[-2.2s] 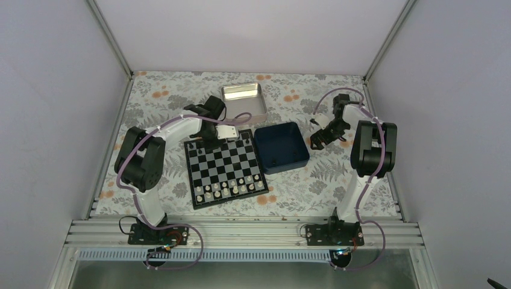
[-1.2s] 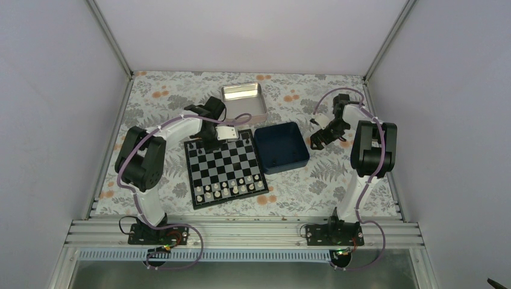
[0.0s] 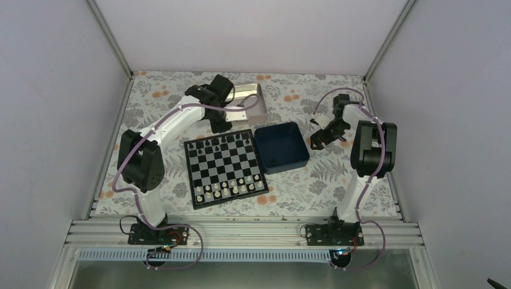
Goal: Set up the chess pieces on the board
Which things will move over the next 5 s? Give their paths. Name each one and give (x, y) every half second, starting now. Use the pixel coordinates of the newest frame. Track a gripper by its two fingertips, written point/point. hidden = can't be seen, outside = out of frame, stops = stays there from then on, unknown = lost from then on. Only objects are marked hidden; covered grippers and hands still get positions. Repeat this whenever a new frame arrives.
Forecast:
robot's left gripper: (227, 124)/(228, 130) (283, 126)/(282, 136) (295, 136)/(294, 145) (296, 141)/(295, 150) (294, 149)/(293, 157) (296, 150)/(295, 157) (296, 154)/(296, 157) (295, 153)/(295, 154) (264, 139)/(264, 140) (231, 148)/(231, 149) (226, 144)/(226, 145)

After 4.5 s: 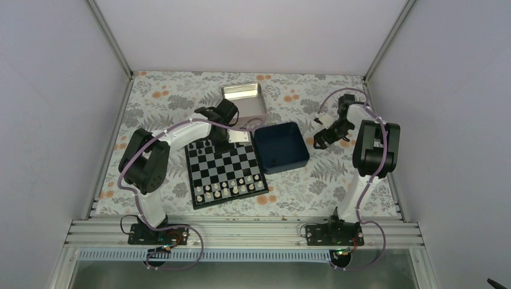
robot's left gripper: (230, 148)/(231, 149) (226, 144)/(226, 145) (225, 146)/(226, 147) (225, 142)/(226, 145) (226, 135)/(227, 138) (238, 87)/(242, 100) (211, 58)/(225, 74) (174, 47)/(196, 60) (165, 53)/(188, 64) (161, 60)/(183, 70) (163, 60)/(185, 70)
robot's right gripper: (315, 148)/(331, 139) (315, 148)/(331, 139) (315, 148)/(331, 139) (315, 148)/(331, 139) (315, 148)/(331, 139) (319, 142)/(335, 131) (296, 134)/(304, 119) (278, 149)/(281, 138) (272, 155)/(275, 142) (275, 164)/(278, 153) (275, 166)/(278, 157)

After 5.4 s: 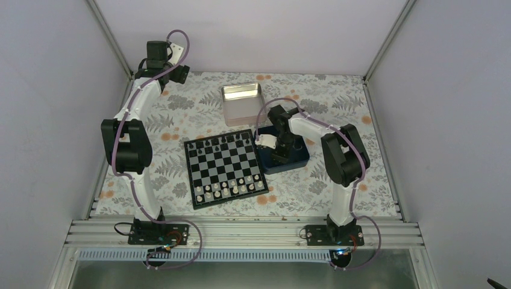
robot's left gripper: (163, 60)/(185, 70) (163, 60)/(185, 70) (164, 61)/(186, 71) (165, 63)/(187, 75) (167, 64)/(188, 75) (167, 67)/(188, 79) (168, 68)/(189, 79) (167, 64)/(188, 75) (168, 68)/(189, 79) stops
robot's right gripper: (275, 165)/(277, 157) (274, 162)/(275, 157) (273, 148)/(274, 145) (274, 149)/(276, 142) (273, 160)/(276, 149) (274, 160)/(275, 155) (275, 158)/(276, 155) (269, 127)/(270, 124) (255, 128)/(255, 125) (246, 132)/(246, 130) (244, 136)/(245, 134)

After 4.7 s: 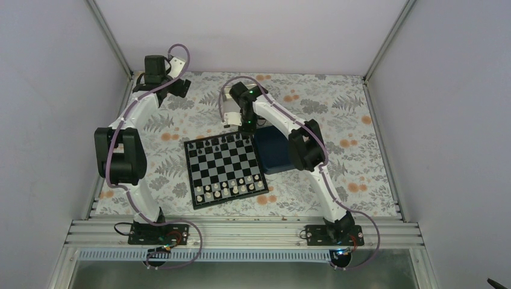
dark blue tray: (281, 148) (281, 148) (281, 148) (281, 148) (283, 147) (291, 148) (309, 153) (333, 167) (336, 170) (337, 171) (331, 168)
robot's left gripper: (167, 72)/(188, 83) (166, 71)/(187, 82) (166, 71)/(187, 82) (166, 71)/(187, 82) (167, 71)/(188, 82) (167, 72)/(188, 83) (167, 73)/(188, 84) (163, 72)/(184, 84) (159, 68)/(181, 80) (159, 72)/(180, 85) (156, 74)/(178, 86)
robot's right gripper: (245, 135)/(245, 133) (244, 135)/(244, 133) (245, 135)/(245, 134) (247, 138)/(247, 132) (252, 135)/(253, 129) (264, 133)/(265, 128) (289, 132)/(290, 127) (320, 143)/(323, 139) (331, 137)/(333, 135) (325, 161)/(326, 161) (313, 166)/(313, 166)

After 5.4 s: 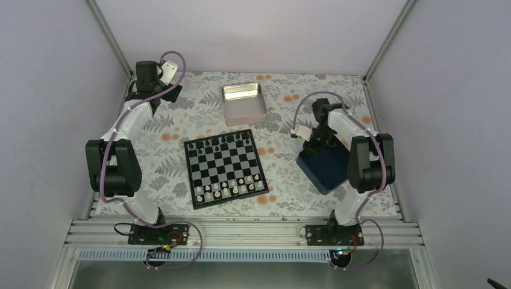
dark blue tray: (326, 165) (314, 153) (307, 145) (308, 143) (315, 149) (321, 156) (326, 160) stops
robot's left gripper: (154, 74)/(177, 86) (153, 75)/(175, 87) (151, 71)/(173, 83) (152, 72)/(174, 84) (153, 71)/(175, 83) (155, 69)/(177, 82) (157, 69)/(179, 82) (156, 67)/(178, 80) (156, 67)/(178, 80) (156, 67)/(178, 81) (153, 63)/(176, 77)
robot's right gripper: (305, 155)/(306, 154) (300, 137)/(301, 136) (308, 128)/(309, 128) (331, 134)/(332, 133) (337, 160)/(337, 160) (332, 171)/(337, 167) (317, 159)/(321, 153) (305, 155)/(308, 149) (304, 154)/(305, 152) (310, 148)/(311, 147) (286, 121)/(287, 120)

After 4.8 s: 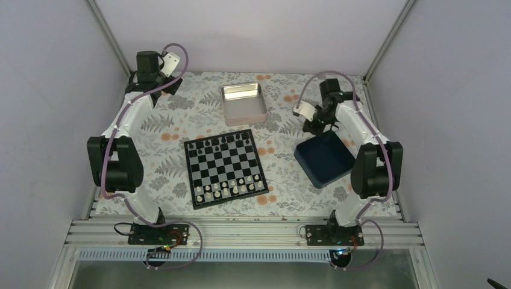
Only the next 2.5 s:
robot's right gripper: (304, 130)/(304, 129) (249, 131)/(249, 129) (230, 145)/(230, 143) stops

